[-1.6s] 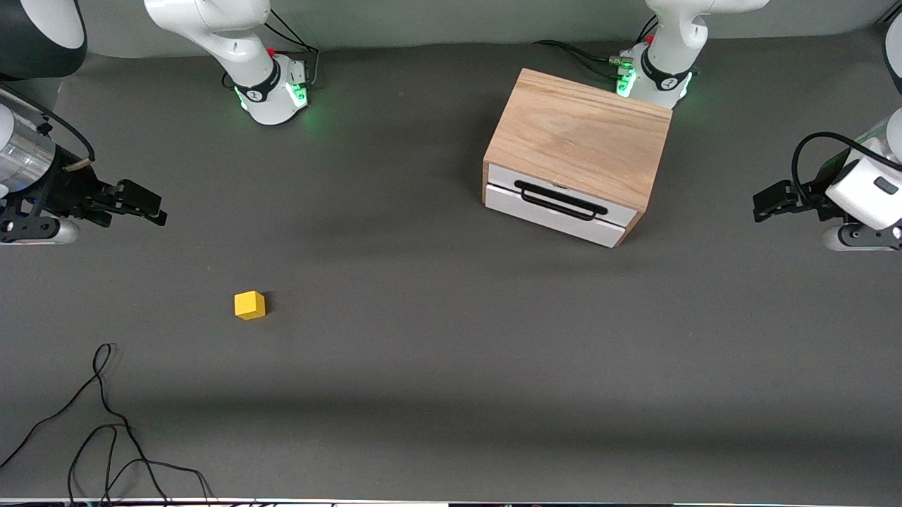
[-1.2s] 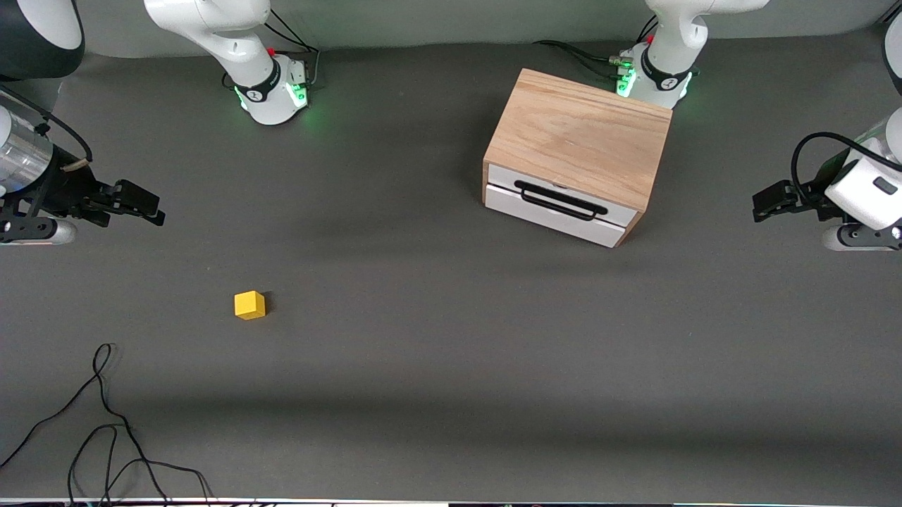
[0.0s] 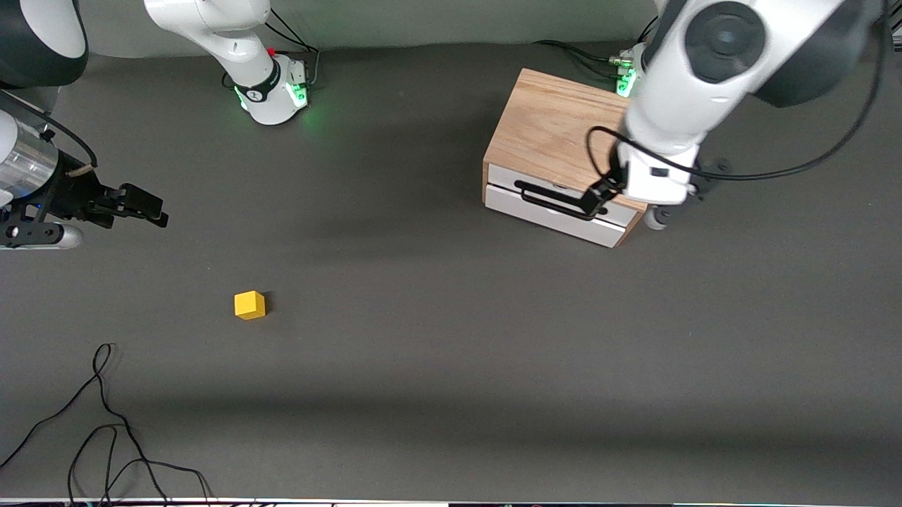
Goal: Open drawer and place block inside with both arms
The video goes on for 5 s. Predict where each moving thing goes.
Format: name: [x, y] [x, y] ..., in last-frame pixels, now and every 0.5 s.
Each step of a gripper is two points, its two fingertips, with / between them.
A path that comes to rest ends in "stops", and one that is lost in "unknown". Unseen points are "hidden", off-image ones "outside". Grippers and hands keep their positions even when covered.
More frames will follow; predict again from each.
white-fronted wooden drawer: [572, 165] [572, 165] [572, 165] [572, 165] [572, 165] [572, 165] [571, 167] [570, 171] [567, 179] [560, 197] [553, 215]
robot's left gripper: [591, 208]/[630, 176] [554, 211]/[575, 168] [549, 202]/[568, 158] [545, 231]/[560, 191] [547, 241]/[562, 202] [546, 242]/[561, 204] [544, 242]/[558, 205] [542, 247]/[556, 210] [532, 263]/[546, 226] [525, 280]/[539, 242] [516, 302]/[532, 264]
robot's right gripper: [114, 223]/[164, 222] [124, 231]/[173, 230] [136, 242]/[183, 242] [142, 245]/[189, 245] [147, 252]/[193, 252] [153, 253]/[198, 253] [157, 254]/[202, 254] [160, 256]/[204, 255] [167, 261]/[211, 260] [182, 266]/[224, 265] [191, 279]/[231, 274]

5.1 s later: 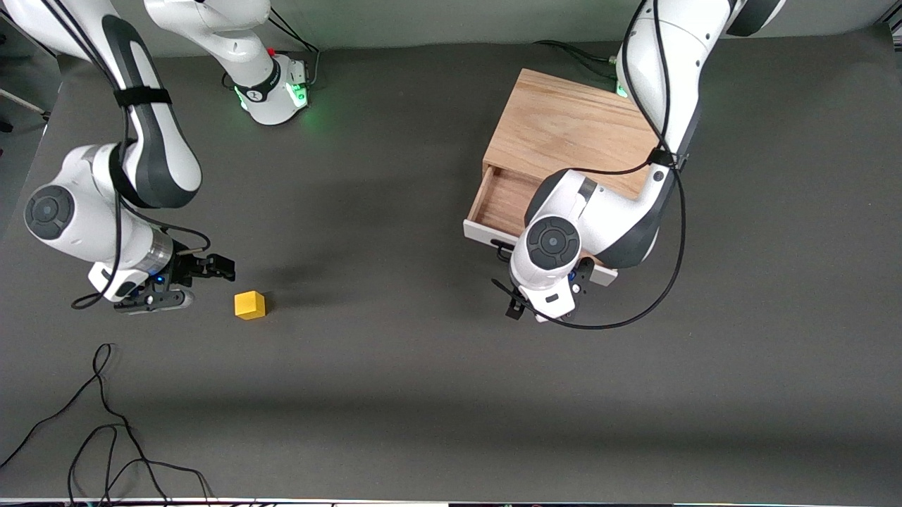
yellow block: [249, 304] [249, 304] [249, 304] [247, 306] [240, 303] [284, 272] [388, 239] [482, 212] [522, 208] [527, 214] [527, 218]
robot's left gripper: [515, 305]/[530, 267] [509, 321]/[524, 283] [518, 341]/[535, 301] [612, 321]/[643, 282] [723, 258]/[774, 235] [756, 232]/[817, 227] [777, 218]/[838, 215] [769, 213]/[830, 212] stops
robot's right gripper: [191, 282]/[231, 277] [214, 305]/[251, 301] [226, 309]/[261, 304] [238, 310]/[259, 307] [229, 308]/[251, 306] [270, 270]/[297, 274] [384, 219]/[412, 226] [473, 207]/[499, 213] [514, 203]/[537, 209] [513, 214]/[535, 221] [513, 215]/[537, 223]

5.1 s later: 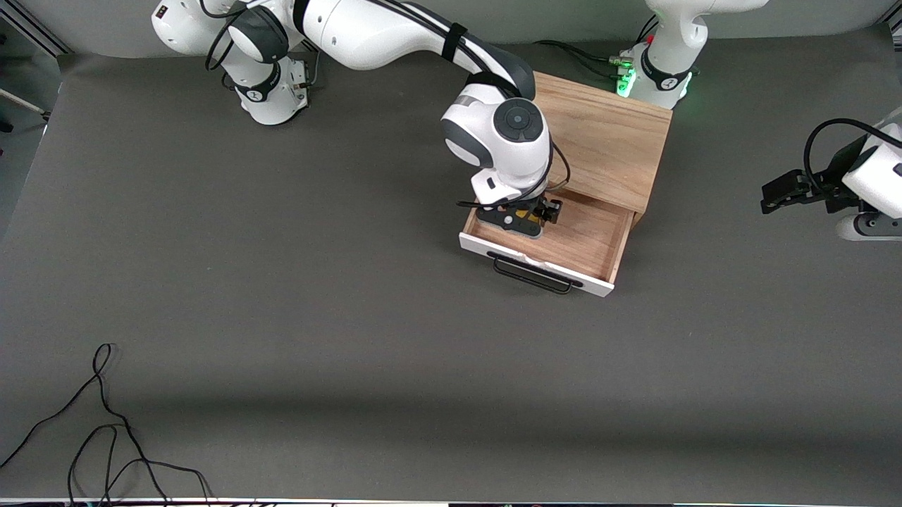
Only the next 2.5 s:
robot's right gripper: [512, 214]/[541, 223] [511, 208]/[552, 219] [455, 216]/[501, 232] [310, 252]/[357, 268] [166, 250]/[211, 261] [103, 231]/[149, 236]

